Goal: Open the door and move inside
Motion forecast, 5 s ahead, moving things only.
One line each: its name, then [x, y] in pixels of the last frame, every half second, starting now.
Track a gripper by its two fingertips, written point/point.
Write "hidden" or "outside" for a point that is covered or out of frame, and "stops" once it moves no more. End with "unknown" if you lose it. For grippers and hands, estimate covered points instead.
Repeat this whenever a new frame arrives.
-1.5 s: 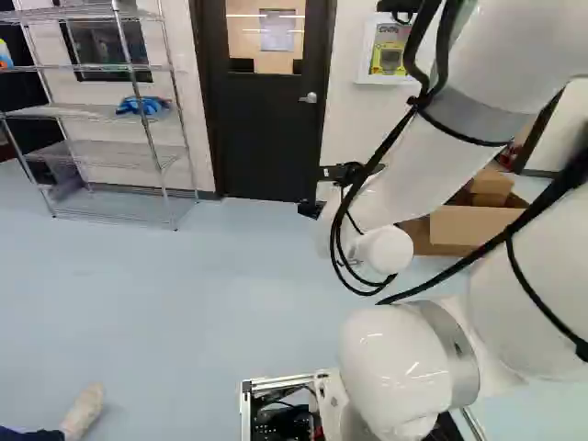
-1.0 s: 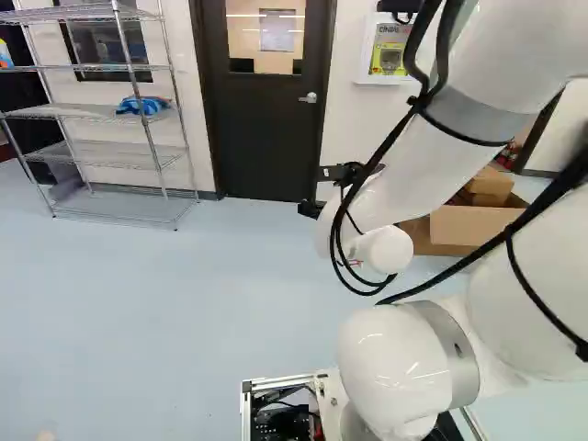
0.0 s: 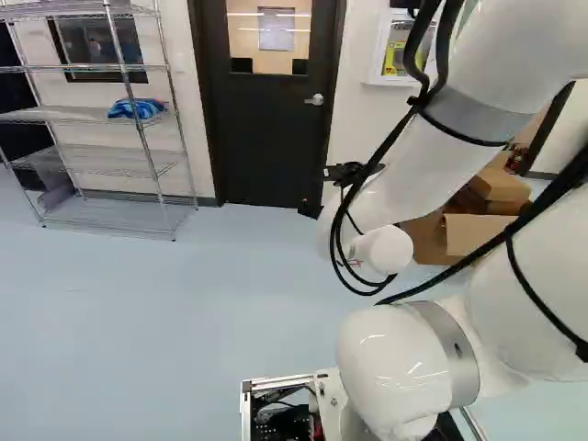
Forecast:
dark door with window: [269, 100] [260, 104] [252, 108] [236, 113] [241, 117] [248, 121] [251, 126] [252, 131] [251, 137] [250, 141] [249, 142]

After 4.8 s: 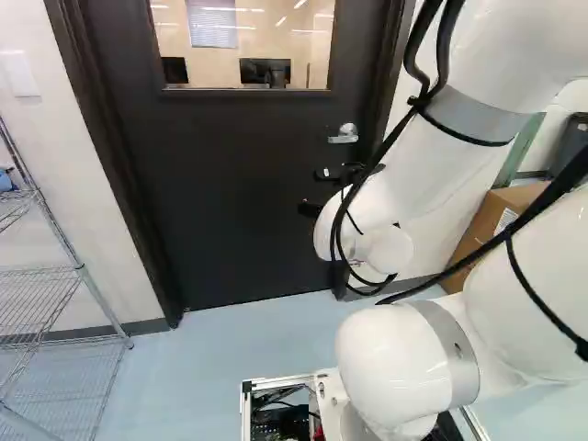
robot's right gripper: [304, 200]/[344, 198] [304, 195]/[344, 193] [303, 180]/[343, 179] [302, 166]/[341, 165] [302, 152]/[341, 151] [303, 138]/[341, 138] [301, 124]/[340, 124] [300, 120]/[337, 121] [299, 120]/[335, 120] [298, 127]/[334, 127] [298, 137]/[333, 137]

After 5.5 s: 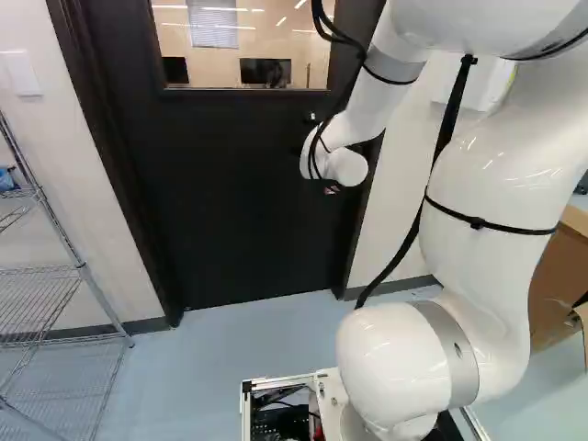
dark door with window: [249, 142] [248, 141] [247, 140] [244, 138] [240, 136] [235, 134] [231, 132] [227, 130] [223, 129] stops
robot's right gripper: [298, 146]/[332, 146] [298, 153]/[331, 153] [298, 159]/[329, 159] [298, 158]/[328, 159] [298, 154]/[326, 157] [293, 150]/[320, 154] [285, 147]/[312, 151] [279, 145]/[304, 148] [272, 143]/[297, 147] [273, 143]/[298, 147] [280, 146]/[306, 149]

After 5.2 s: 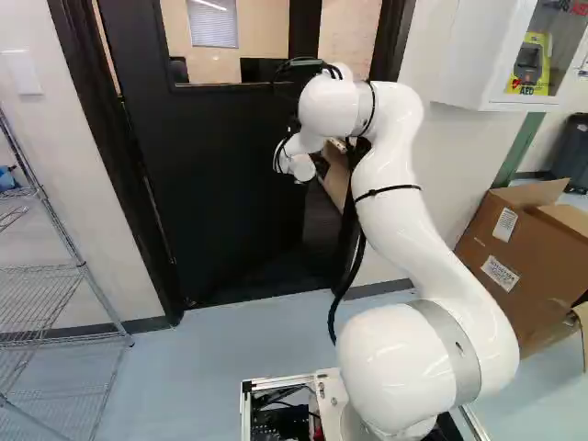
robot's right gripper: [283, 147]/[309, 150] [289, 150]/[316, 153] [292, 153]/[320, 156] [294, 158]/[323, 159] [294, 163]/[325, 162] [296, 168]/[328, 166] [298, 171]/[331, 169] [298, 175]/[333, 172] [297, 181]/[334, 178] stops

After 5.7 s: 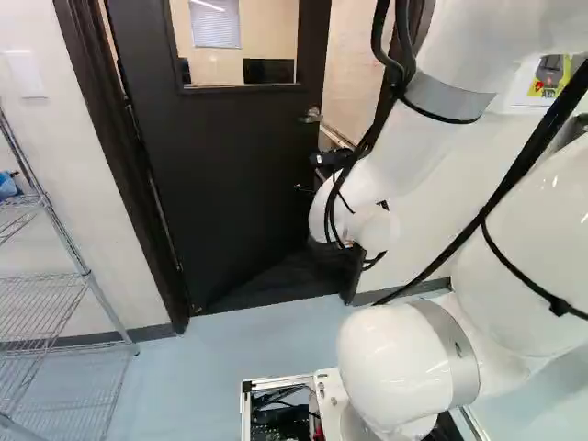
dark door with window: [230, 130] [236, 134] [240, 139] [240, 145] [240, 151] [245, 157] [248, 160] [248, 160] [247, 160] [240, 159] [233, 158]
robot's right gripper: [298, 185]/[336, 182] [298, 185]/[336, 182] [298, 185]/[336, 182] [298, 185]/[336, 182] [298, 185]/[336, 182] [298, 185]/[336, 182] [298, 185]/[336, 182] [297, 182]/[334, 180] [295, 175]/[331, 175] [287, 172]/[322, 171] [279, 169]/[313, 168]

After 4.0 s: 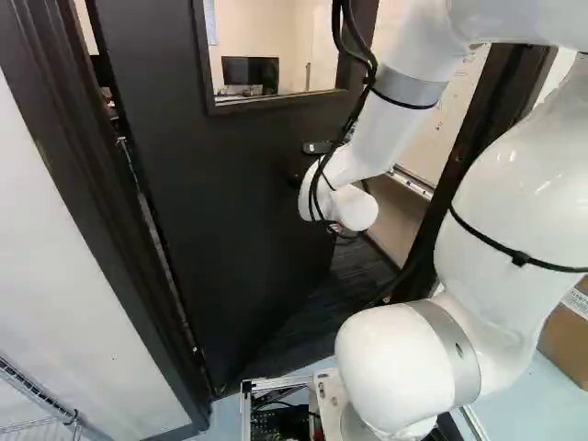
dark door with window: [247, 160] [240, 159] [233, 158] [227, 157] [220, 156] [213, 155] [206, 154] [200, 153] [194, 152] [188, 152] [182, 152]
robot's right gripper: [295, 175]/[331, 175] [287, 172]/[322, 171] [279, 169]/[313, 168] [271, 166]/[304, 165] [262, 164]/[295, 162] [254, 163]/[286, 161] [245, 162]/[277, 159] [237, 161]/[269, 158] [229, 160]/[261, 156] [220, 160]/[252, 155] [212, 161]/[242, 154]

